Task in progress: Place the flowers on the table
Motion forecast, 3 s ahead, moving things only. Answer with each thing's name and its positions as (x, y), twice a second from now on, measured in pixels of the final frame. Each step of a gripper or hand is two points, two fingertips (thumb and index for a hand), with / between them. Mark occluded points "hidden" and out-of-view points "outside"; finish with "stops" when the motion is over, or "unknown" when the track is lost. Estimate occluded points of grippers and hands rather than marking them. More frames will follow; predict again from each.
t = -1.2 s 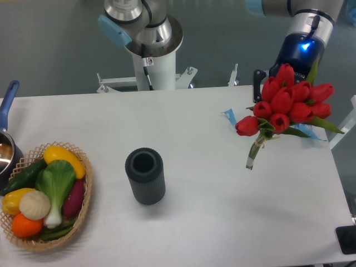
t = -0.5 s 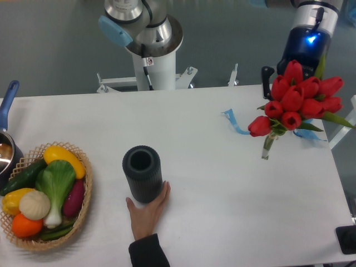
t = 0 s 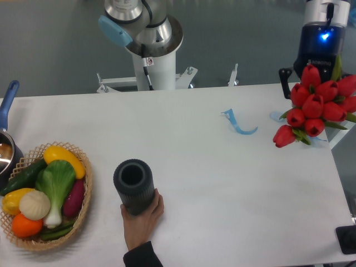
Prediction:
red tulip bouquet: (316, 107) (304, 133) (274, 168) (250, 194) (242, 208) (246, 217) (248, 222)
human hand: (122, 205)/(156, 189) (127, 218)/(160, 205) outside outside outside outside outside
gripper: (320, 122)/(301, 120) (313, 129)/(295, 129) (282, 161)/(268, 158) (260, 188)/(248, 183) (253, 198)/(239, 191) (270, 195)/(239, 182) (322, 148)/(281, 141)

